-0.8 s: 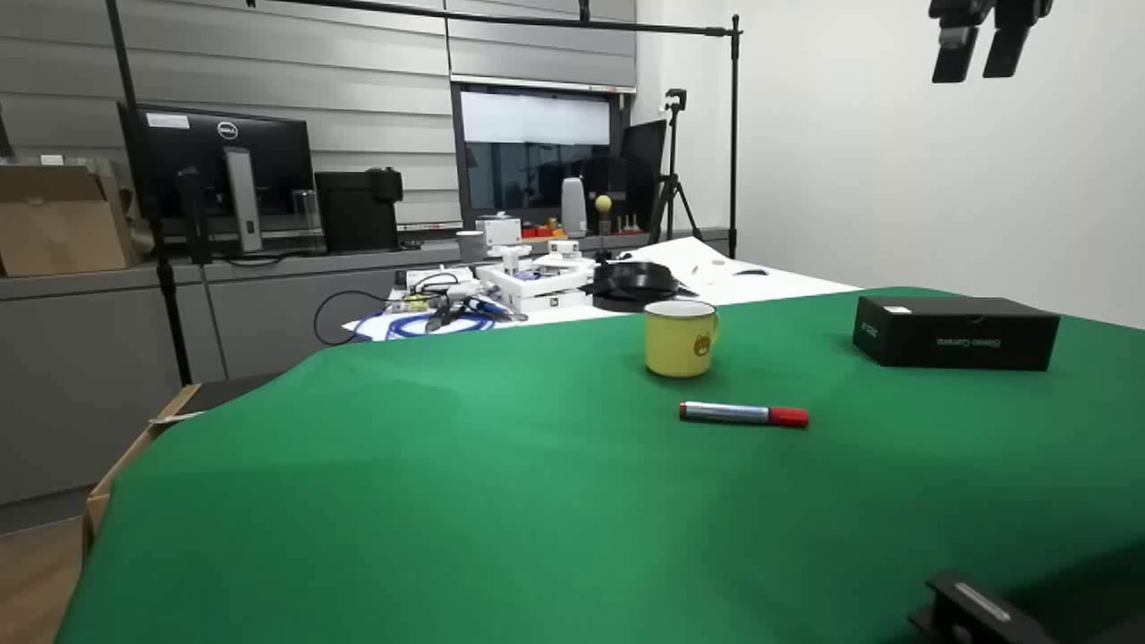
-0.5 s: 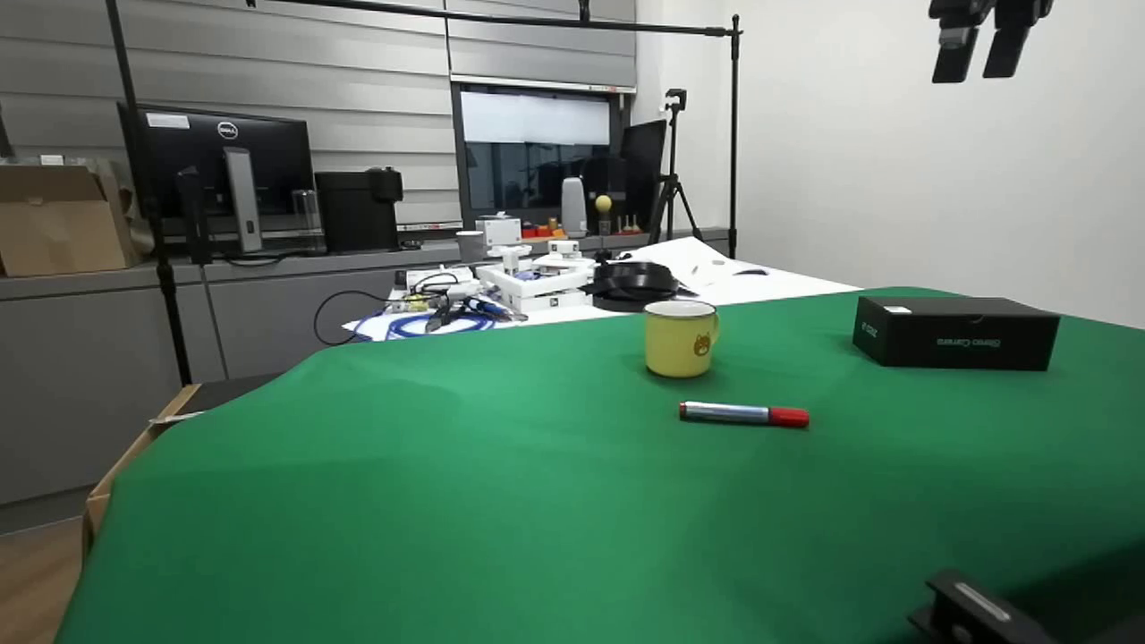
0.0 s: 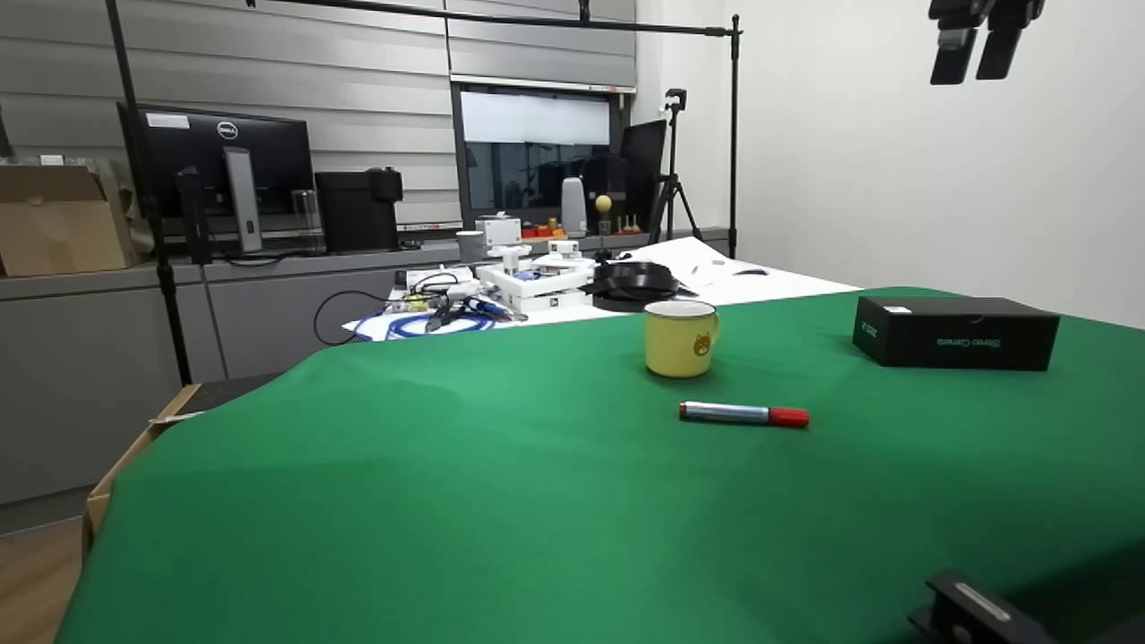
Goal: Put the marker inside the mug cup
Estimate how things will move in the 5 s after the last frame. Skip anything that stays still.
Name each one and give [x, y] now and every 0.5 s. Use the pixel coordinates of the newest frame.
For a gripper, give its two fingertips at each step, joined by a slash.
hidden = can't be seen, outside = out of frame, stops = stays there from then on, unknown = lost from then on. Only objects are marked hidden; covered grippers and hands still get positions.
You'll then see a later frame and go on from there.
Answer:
gripper: [987, 76]/[947, 81] [857, 129]/[852, 137] [765, 233]/[789, 255] [730, 280]/[757, 308] [732, 279]/[759, 307] [754, 314]/[775, 346] [740, 340]/[756, 375] [727, 362]/[741, 400] [719, 380]/[734, 419] [716, 400]/[726, 426] [713, 412]/[716, 422]

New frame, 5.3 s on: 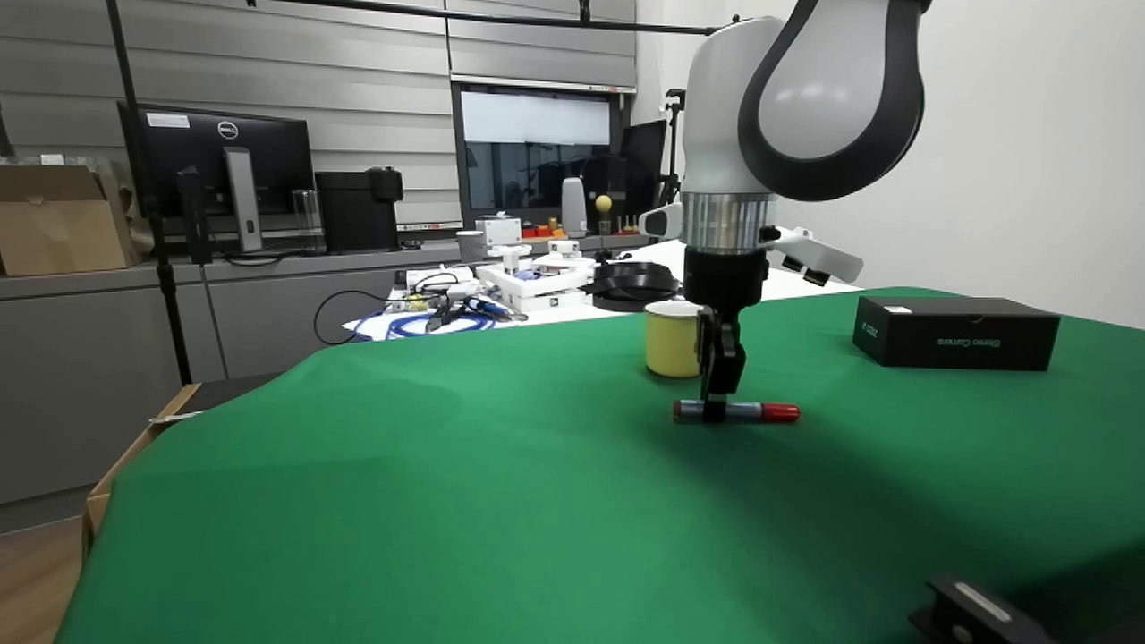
marker with red cap: [735, 411] [702, 359] [679, 306] [675, 267] [661, 243] [663, 239] [666, 239] [662, 243] [656, 251] [653, 265] [657, 299]
gripper: [707, 407]/[710, 416] [675, 355]/[677, 363] [654, 299]/[655, 305] [652, 255]/[652, 260] [644, 232]/[642, 236] [651, 228]/[648, 230] [653, 229]/[650, 232] [649, 226]/[646, 229] [640, 228]/[637, 231] [643, 252]/[639, 255] [650, 286]/[647, 288]

